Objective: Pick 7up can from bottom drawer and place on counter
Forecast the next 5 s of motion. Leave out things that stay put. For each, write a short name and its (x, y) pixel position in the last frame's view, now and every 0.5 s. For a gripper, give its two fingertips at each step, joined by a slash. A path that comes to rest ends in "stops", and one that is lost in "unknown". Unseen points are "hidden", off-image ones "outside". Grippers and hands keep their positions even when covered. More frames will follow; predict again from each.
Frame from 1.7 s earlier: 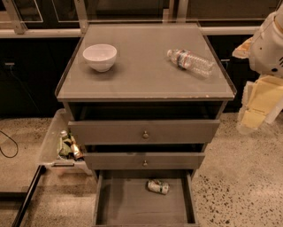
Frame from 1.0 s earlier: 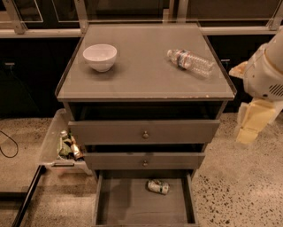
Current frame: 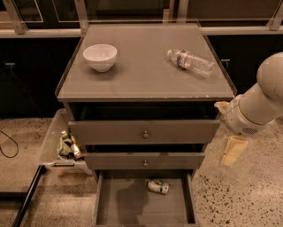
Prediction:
robot gripper: (215, 105)/(226, 164) (208, 121)/(216, 176) (201, 137)/(206, 188) (193, 152)/(197, 200) (185, 164)/(187, 213) (185, 170)/(187, 217) (185, 171)/(187, 218) (185, 172)/(185, 218) (182, 173)/(180, 217) (179, 173)/(175, 215) (178, 173)/(173, 214)

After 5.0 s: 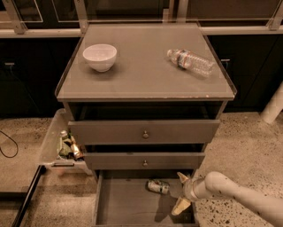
robot gripper: (178, 173)/(173, 214) (174, 174)/(168, 212) (170, 173)/(164, 210) (165, 172)/(160, 208) (164, 171)/(158, 206) (164, 171)/(158, 206) (163, 173)/(157, 204) (161, 176)/(156, 199) (159, 180)/(157, 194) (160, 179)/(157, 193) (160, 181)/(158, 196)

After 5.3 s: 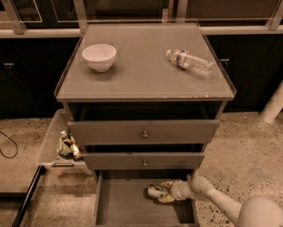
7up can: (159, 192) (160, 190) (161, 186) (161, 180) (161, 177) (163, 170) (167, 162) (166, 163) (164, 154) (163, 141) (165, 121)
robot gripper: (161, 184)/(158, 200) (162, 182)/(160, 199) (163, 177)/(161, 195) (163, 171)/(162, 190) (164, 167)/(163, 188) (166, 159)/(164, 181) (169, 152)/(167, 173) (168, 152)/(165, 174) (166, 142)/(164, 166) (163, 128)/(163, 153) (165, 108)/(164, 134)

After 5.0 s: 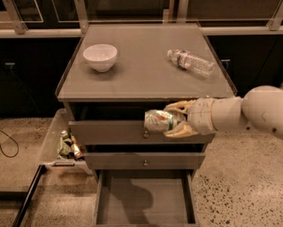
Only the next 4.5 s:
7up can: (165, 121) (166, 111) (167, 109) (167, 92) (164, 64) (163, 50) (165, 48) (163, 54) (161, 63) (161, 64)
robot gripper: (165, 108)/(164, 134) (167, 97)/(166, 124) (168, 95)/(166, 123) (168, 76)/(166, 106) (166, 48)/(165, 80) (166, 36)/(164, 64) (171, 36)/(164, 59) (167, 45)/(161, 65) (165, 54)/(160, 73) (165, 54)/(160, 73)

